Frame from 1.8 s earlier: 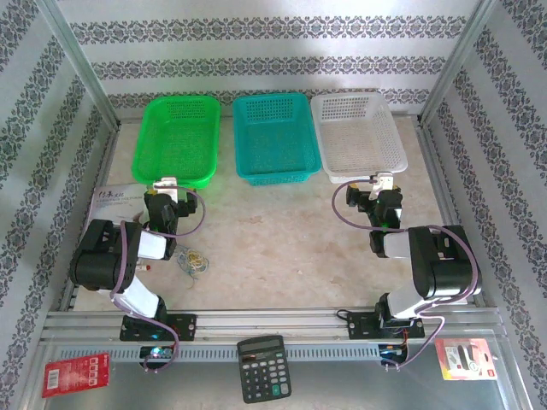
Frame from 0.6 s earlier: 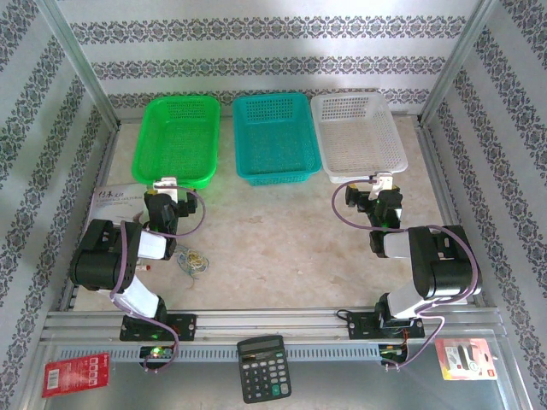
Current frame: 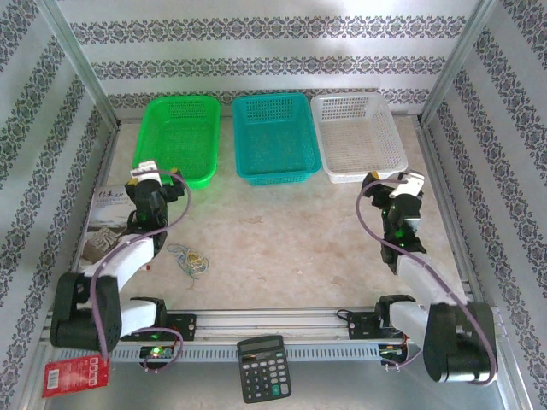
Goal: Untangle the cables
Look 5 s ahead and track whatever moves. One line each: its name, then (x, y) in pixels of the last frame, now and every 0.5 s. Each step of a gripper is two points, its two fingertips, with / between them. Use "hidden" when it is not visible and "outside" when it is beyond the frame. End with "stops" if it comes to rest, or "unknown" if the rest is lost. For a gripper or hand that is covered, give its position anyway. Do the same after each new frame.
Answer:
blue cable: (186, 259) (186, 259) (186, 259) (211, 246) (236, 234) (251, 226) (250, 226) (251, 227) (254, 228) stops
yellow cable: (196, 260) (196, 260) (196, 260) (222, 248) (248, 235) (263, 228) (263, 227) (264, 227) stops
white cable: (196, 262) (196, 262) (196, 262) (221, 250) (246, 237) (260, 229) (260, 229) (261, 229) (264, 230) stops
dark green cable: (192, 264) (192, 264) (192, 264) (218, 251) (244, 239) (259, 231) (259, 231) (260, 231) stops
robot's left gripper: (140, 179)/(172, 172) (160, 195)/(186, 181) (153, 184)/(180, 169) (147, 158)/(173, 141) (153, 160)/(179, 145) (168, 171)/(194, 160) (201, 216)/(229, 210) (206, 222)/(234, 218) (217, 223)/(245, 221) (225, 223)/(254, 221) (219, 213)/(247, 207)
robot's right gripper: (375, 173)/(405, 183) (306, 199)/(331, 198) (217, 241)/(239, 226) (179, 265)/(199, 244) (232, 237)/(255, 223) (267, 222)/(296, 212) (282, 218)/(310, 214) (264, 218)/(282, 215) (279, 230)/(280, 230) (286, 227)/(299, 226) (260, 220)/(274, 215)

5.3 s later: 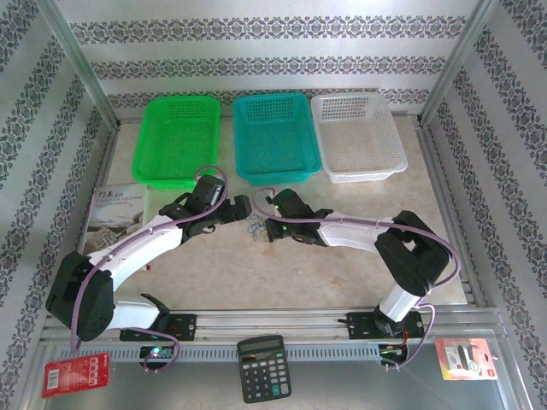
blue cable: (257, 227) (269, 229) (273, 229) (273, 230) (272, 224) (271, 216) (273, 215) (272, 223) (272, 222) (271, 217) (272, 214)
yellow cable: (268, 230) (279, 231) (285, 232) (285, 232) (281, 227) (277, 219) (278, 218) (278, 225) (277, 225) (276, 220) (274, 220)
white cable: (266, 231) (277, 234) (283, 235) (283, 235) (279, 229) (274, 220) (276, 220) (277, 228) (276, 227) (276, 221) (273, 216)
dark green cable: (264, 232) (276, 236) (283, 239) (283, 239) (279, 231) (273, 220) (276, 220) (277, 227) (276, 226) (277, 220) (276, 216)
robot's left gripper: (218, 212)/(245, 206) (221, 219)/(248, 213) (226, 221)/(252, 215) (223, 221)/(250, 214) (222, 222)/(249, 215) (228, 222)/(254, 214) (238, 223)/(257, 215) (243, 217)/(259, 212) (249, 227)/(269, 226) (257, 222)/(275, 223) (267, 221)/(269, 221)
robot's right gripper: (269, 225)/(269, 225) (282, 227)/(283, 226) (280, 224)/(291, 223) (276, 223)/(284, 222) (278, 219)/(279, 219) (277, 203)/(278, 202) (281, 203)/(281, 203) (279, 206)/(280, 206) (277, 207)/(278, 207) (275, 203)/(275, 203) (275, 191)/(275, 191)

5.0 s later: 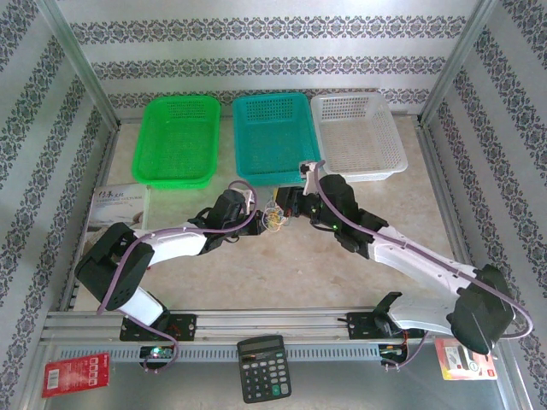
blue cable: (272, 214) (271, 215) (270, 216) (270, 217) (270, 219) (270, 222) (269, 223) (267, 225) (266, 227) (270, 221) (268, 220)
white cable: (273, 216) (275, 219) (276, 222) (276, 225) (276, 227) (276, 229) (275, 229) (273, 230) (272, 231) (272, 226) (268, 226)
dark green cable: (276, 216) (276, 218) (276, 220) (276, 222) (275, 225) (275, 227) (274, 228) (272, 229) (271, 230) (272, 224) (269, 223)
robot's left gripper: (267, 221)/(269, 221) (250, 217)/(264, 219) (254, 219)/(269, 223) (249, 216)/(263, 218) (254, 204)/(265, 203) (254, 213)/(265, 212) (258, 213)/(266, 212) (260, 212)/(266, 211) (263, 212)/(263, 212) (266, 206)/(267, 206) (268, 205)/(268, 205)
robot's right gripper: (275, 191)/(275, 191) (278, 188)/(278, 188) (277, 196)/(277, 196) (278, 200)/(278, 200) (277, 204)/(277, 204) (276, 204)/(276, 204) (275, 204)/(275, 204) (272, 206)/(273, 206) (272, 207)/(272, 207) (273, 226)/(290, 222) (264, 224)/(281, 218)

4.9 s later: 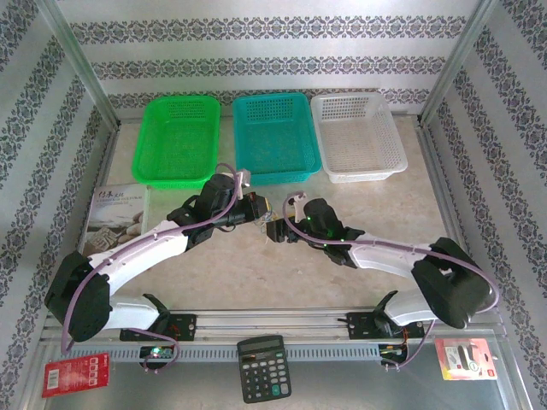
blue cable: (268, 220) (265, 221) (273, 209) (273, 207) (263, 177) (239, 147) (212, 124) (198, 130) (180, 135) (185, 157) (189, 165)
yellow cable: (273, 220) (268, 225) (274, 242) (275, 242) (275, 242) (275, 243) (276, 244) (277, 243) (279, 242) (289, 238) (291, 239)
white cable: (268, 225) (265, 227) (274, 237) (274, 237) (274, 239) (275, 240) (276, 240) (278, 239) (280, 238) (291, 236) (291, 237)
dark green cable: (269, 223) (266, 225) (272, 234) (272, 234) (274, 235) (275, 235) (276, 235) (277, 233) (280, 232) (290, 231) (291, 231)
robot's left gripper: (268, 205)/(268, 205) (270, 205)/(270, 205) (265, 171)/(265, 171) (260, 178)/(260, 178) (248, 132)/(249, 132) (219, 104)/(219, 104) (199, 59)/(200, 59) (179, 61)/(179, 61) (162, 71)/(162, 71) (170, 110)/(178, 106) (170, 114)/(194, 101)
robot's right gripper: (267, 225)/(284, 219) (266, 221)/(268, 221) (275, 233)/(276, 233) (277, 233)/(281, 232) (280, 234)/(283, 233) (282, 235)/(284, 235) (283, 237)/(286, 237) (280, 238)/(292, 236) (281, 237)/(298, 233) (287, 231)/(305, 228) (293, 228)/(312, 225)

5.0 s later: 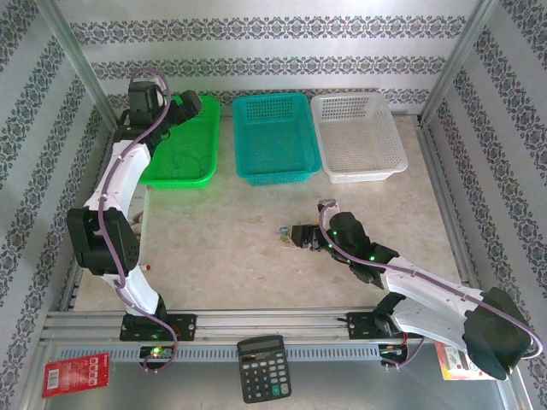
yellow cable: (291, 239) (291, 239) (291, 239) (291, 239) (291, 239) (291, 239) (291, 239) (291, 239) (290, 239) (284, 238) (278, 224)
white cable: (291, 237) (291, 237) (291, 237) (291, 237) (291, 237) (291, 237) (291, 237) (291, 237) (290, 237) (283, 235) (278, 225)
dark green cable: (291, 231) (291, 231) (291, 231) (291, 231) (291, 231) (291, 231) (291, 231) (291, 231) (290, 232) (283, 230) (278, 220)
robot's left gripper: (169, 114)/(194, 101) (201, 152)/(224, 141) (226, 194)/(249, 187) (228, 194)/(252, 188) (228, 195)/(251, 188) (229, 199)/(252, 193) (232, 205)/(255, 199) (235, 206)/(258, 200) (235, 205)/(258, 200) (238, 209)/(261, 205) (243, 223)/(265, 221)
robot's right gripper: (293, 228)/(311, 225) (317, 223)/(328, 225) (317, 228)/(324, 232) (313, 225)/(318, 228) (313, 225)/(313, 225) (289, 202)/(289, 203) (314, 216)/(323, 221) (312, 219)/(317, 222) (312, 219)/(312, 219) (293, 204)/(293, 204) (283, 200)/(284, 200)

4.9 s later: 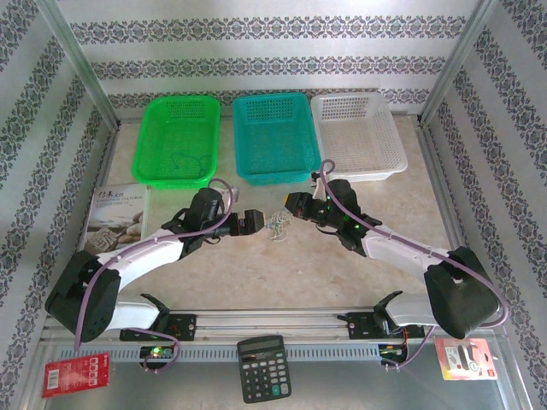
yellow cable: (278, 225) (278, 221) (278, 218) (282, 215) (286, 214) (285, 220) (283, 226) (274, 230) stops
white cable: (278, 226) (278, 221) (279, 216) (283, 213) (288, 211) (286, 219) (285, 226) (277, 230) stops
dark green cable: (278, 221) (278, 217) (279, 213) (283, 210) (288, 207) (287, 214) (285, 221) (278, 223) stops
robot's left gripper: (242, 222)/(264, 220) (254, 227)/(275, 227) (265, 224)/(281, 226) (280, 223)/(281, 224) (277, 229)/(277, 229) (266, 224)/(273, 226) (258, 208)/(274, 217) (266, 203)/(280, 211) (271, 204)/(280, 211) (273, 205)/(279, 209) (277, 204)/(277, 204)
robot's right gripper: (284, 199)/(284, 199) (282, 196)/(282, 196) (281, 194)/(282, 194) (282, 194)/(282, 194) (293, 178)/(293, 179) (293, 187)/(293, 187) (287, 194)/(287, 194) (279, 190)/(280, 190) (273, 190)/(273, 190) (270, 192)/(270, 192) (283, 187)/(291, 189)

